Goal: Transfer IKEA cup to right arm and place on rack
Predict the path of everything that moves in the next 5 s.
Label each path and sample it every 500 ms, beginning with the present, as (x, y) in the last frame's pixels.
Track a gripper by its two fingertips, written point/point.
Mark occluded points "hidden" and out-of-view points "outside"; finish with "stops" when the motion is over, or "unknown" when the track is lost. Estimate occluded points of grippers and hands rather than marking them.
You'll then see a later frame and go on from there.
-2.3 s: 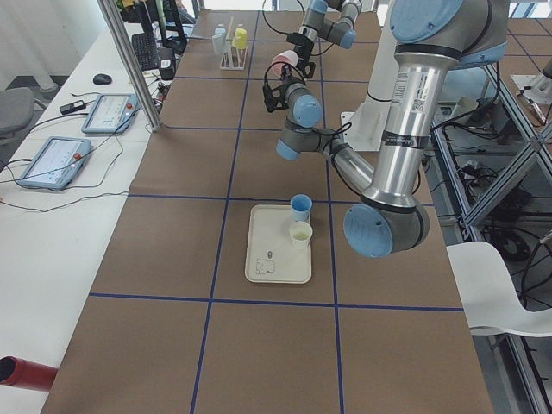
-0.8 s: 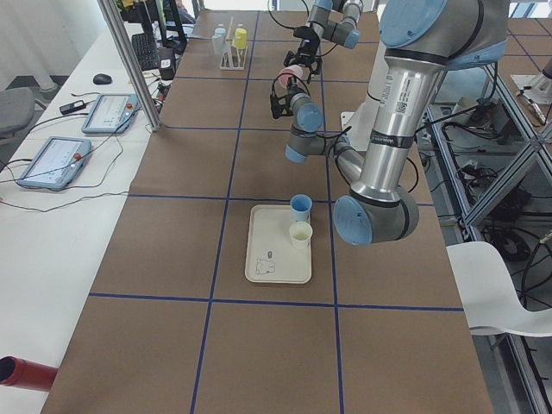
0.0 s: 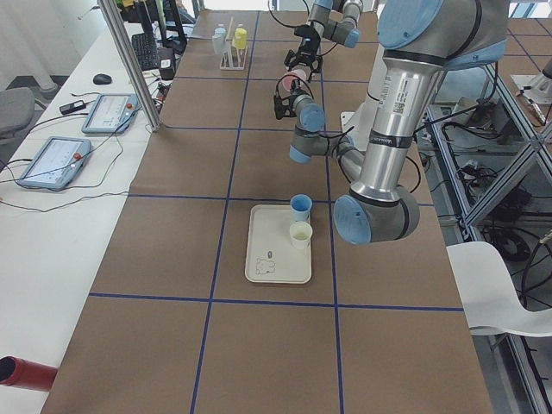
robot's left gripper: (292, 91)/(292, 90) (295, 91)/(294, 91) (295, 91)/(295, 91) (295, 91)/(295, 91) (295, 91)/(295, 91) (295, 91)/(295, 91) (295, 90)/(295, 89) (295, 88)/(295, 88) (295, 88)/(295, 88) (295, 88)/(295, 87) (296, 96)/(296, 75)

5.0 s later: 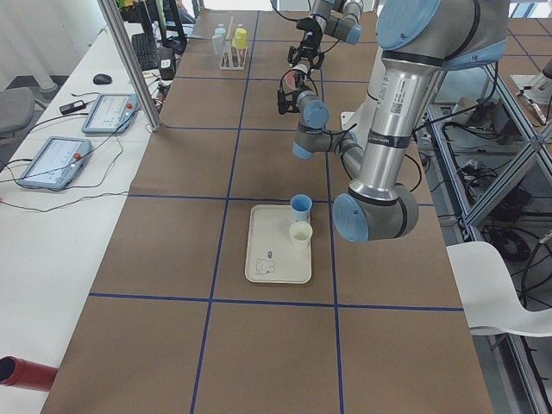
pink cup: (296, 75) (296, 72) (284, 60) (271, 47) (257, 34) (245, 20) (232, 7) (227, 8) (223, 13) (220, 18) (220, 20)
robot's left gripper: (297, 95)/(296, 76) (290, 99)/(290, 76) (279, 114)/(280, 90) (272, 137)/(278, 113) (271, 146)/(279, 122) stops
robot's right gripper: (307, 79)/(292, 76) (306, 76)/(292, 73) (299, 71)/(285, 67) (281, 54)/(269, 49) (267, 38)/(255, 32) (257, 18)/(245, 12) (241, 3)/(228, 1) (227, 5)/(216, 4) (225, 10)/(214, 10) (226, 15)/(216, 16) (227, 16)/(217, 17)

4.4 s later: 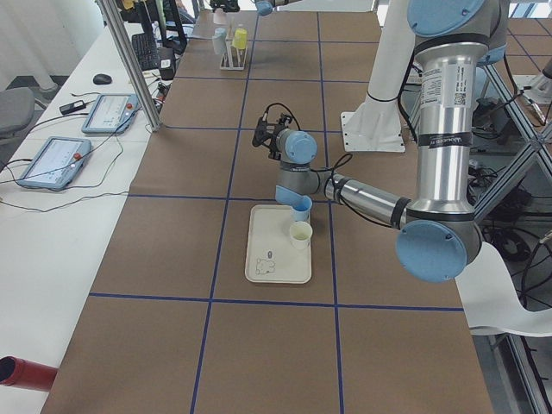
pink cup: (220, 17) (220, 20) (220, 22) (221, 25) (220, 27) stops
robot's left gripper: (271, 147)/(279, 123) (271, 147)/(279, 123) (271, 146)/(279, 122) (271, 146)/(279, 122) (271, 146)/(279, 122) (271, 146)/(279, 122) (271, 146)/(279, 122) (271, 148)/(279, 124) (265, 176)/(277, 153) (270, 218)/(284, 196) (277, 240)/(289, 217)
robot's right gripper: (226, 15)/(215, 15) (227, 16)/(216, 16) (228, 18)/(217, 18) (228, 19)/(218, 20) (229, 21)/(218, 22) (229, 21)/(218, 22) (230, 20)/(215, 21) (231, 18)/(216, 16) (244, 24)/(228, 16) (259, 40)/(244, 33) (272, 55)/(257, 48)

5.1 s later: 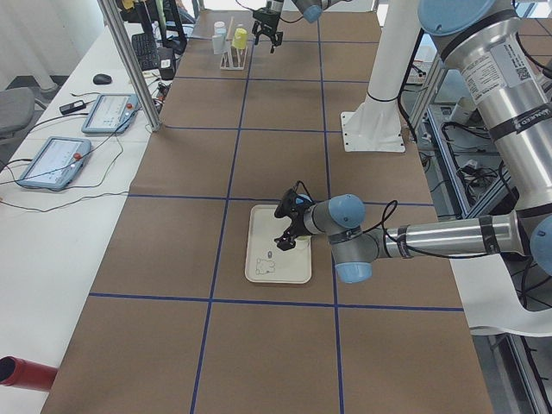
cream cup: (300, 235) (300, 235) (300, 235) (300, 231) (298, 202) (296, 174) (294, 146) (291, 119) (287, 92) (289, 78) (297, 76)
robot's left gripper: (279, 241)/(291, 218) (290, 247)/(298, 225) (290, 248)/(296, 233) (292, 240)/(293, 239) (291, 235)/(291, 234) (285, 207)/(286, 206) (290, 160)/(290, 159) (286, 122)/(286, 121) (284, 95)/(283, 94) (290, 90)/(289, 89) (297, 87)/(297, 87)
robot's right gripper: (273, 56)/(258, 49) (274, 57)/(259, 49) (274, 56)/(259, 49) (274, 56)/(259, 49) (274, 56)/(259, 49) (275, 58)/(260, 52) (283, 65)/(267, 60) (290, 74)/(273, 69) (304, 87)/(286, 82) (313, 89)/(293, 84) (314, 88)/(294, 84)

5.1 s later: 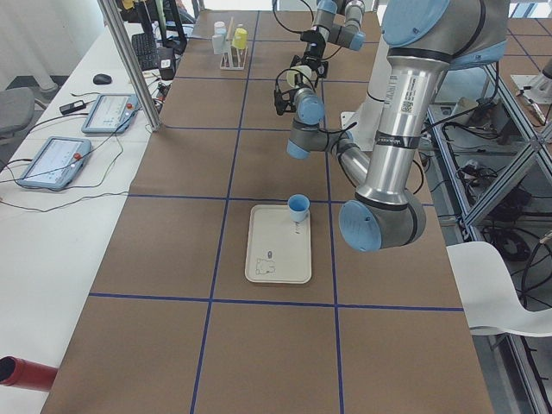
cream cup: (298, 76) (299, 78) (300, 81) (300, 81) (299, 80) (295, 78) (282, 68) (267, 52) (255, 35) (247, 28) (242, 29)
robot's left gripper: (297, 88)/(297, 87) (298, 91)/(298, 90) (299, 92)/(299, 91) (300, 92)/(300, 90) (299, 98)/(299, 81) (287, 115)/(287, 91) (273, 135)/(277, 110) (267, 148)/(274, 124) stops
robot's right gripper: (315, 88)/(294, 84) (315, 86)/(295, 82) (315, 85)/(295, 81) (311, 84)/(296, 81) (311, 84)/(296, 81) (309, 82)/(294, 79) (291, 72)/(278, 68) (273, 51)/(261, 46) (261, 31)/(249, 24) (255, 16)/(242, 12) (253, 23)/(241, 21)

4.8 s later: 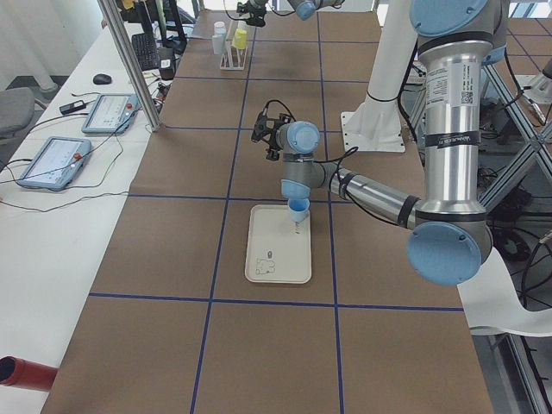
cream cup: (242, 26) (241, 34) (240, 40) (239, 42) stops
robot's left gripper: (269, 150)/(277, 126) (269, 150)/(277, 125) (269, 150)/(277, 125) (269, 149)/(277, 125) (269, 150)/(277, 126) (270, 151)/(278, 127) (273, 176)/(283, 153) (277, 209)/(287, 187) (288, 219)/(296, 197) (295, 222)/(300, 201) (294, 216)/(295, 211)
robot's right gripper: (253, 20)/(241, 18) (251, 27)/(239, 25) (248, 28)/(237, 27) (247, 31)/(235, 30) (247, 32)/(235, 32) (248, 32)/(232, 31) (250, 39)/(234, 32) (259, 56)/(245, 46) (266, 68)/(253, 58) stops

